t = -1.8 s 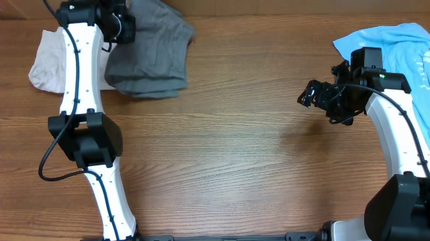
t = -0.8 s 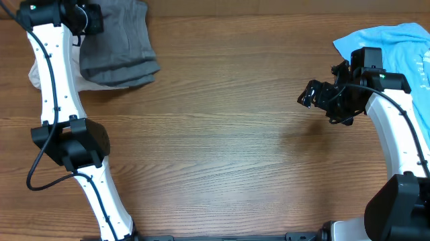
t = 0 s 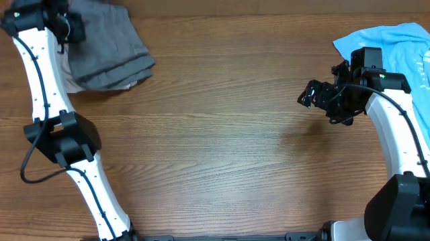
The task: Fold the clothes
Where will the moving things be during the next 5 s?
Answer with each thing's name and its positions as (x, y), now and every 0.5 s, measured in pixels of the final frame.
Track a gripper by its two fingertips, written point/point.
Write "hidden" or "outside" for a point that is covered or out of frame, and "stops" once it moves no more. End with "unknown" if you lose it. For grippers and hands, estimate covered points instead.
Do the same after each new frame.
folded gray shorts: (106, 46) (100, 54) (100, 54) (100, 54) (98, 54) (96, 54) (93, 54) stops
robot's left gripper: (73, 37)/(81, 36) (56, 75)/(83, 64) (46, 55)/(74, 46) (50, 56)/(75, 44) (53, 59)/(77, 47) (62, 57)/(76, 49) (54, 51)/(58, 49) (35, 70)/(64, 59) (32, 25)/(34, 25) outside (86, 37)/(86, 36)

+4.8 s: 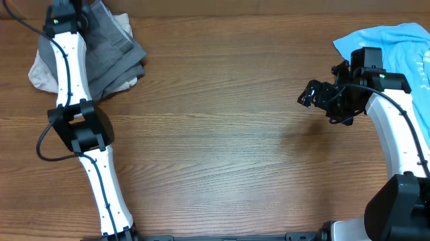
robot's left gripper: (80, 23)/(80, 23) (87, 36)/(87, 36) (85, 16)/(85, 16) (74, 33)/(74, 33) (66, 49)/(66, 49) (97, 23)/(97, 22) (106, 37)/(106, 37) (90, 14)/(110, 8) (103, 34)/(139, 22) (86, 78)/(132, 75) (95, 202)/(147, 221)

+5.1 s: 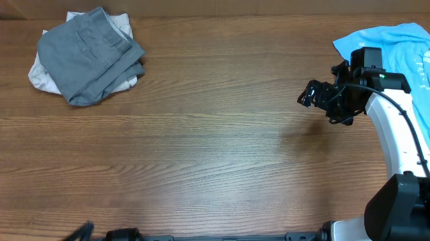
robot's left gripper: (94, 218)/(148, 240) outside (100, 198)/(149, 214) (107, 155)/(148, 161) (106, 143)/(144, 141) (109, 143)/(144, 139) (103, 145)/(138, 139) stops
robot's right gripper: (299, 101)/(326, 114) (299, 101)/(326, 114) (299, 101)/(326, 114) (299, 101)/(326, 114) (299, 101)/(326, 114) (299, 101)/(326, 114) (299, 101)/(326, 114) (299, 101)/(326, 114) (299, 101)/(326, 114) (320, 93)/(354, 102) (344, 144)/(388, 141)

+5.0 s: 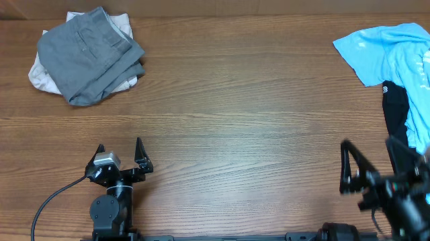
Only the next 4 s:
robot's right gripper: (344, 144)/(388, 141) (338, 166)/(381, 162) (311, 159)/(347, 148) (305, 140)/(339, 131) (309, 135)/(340, 133) (312, 135)/(343, 136) stops

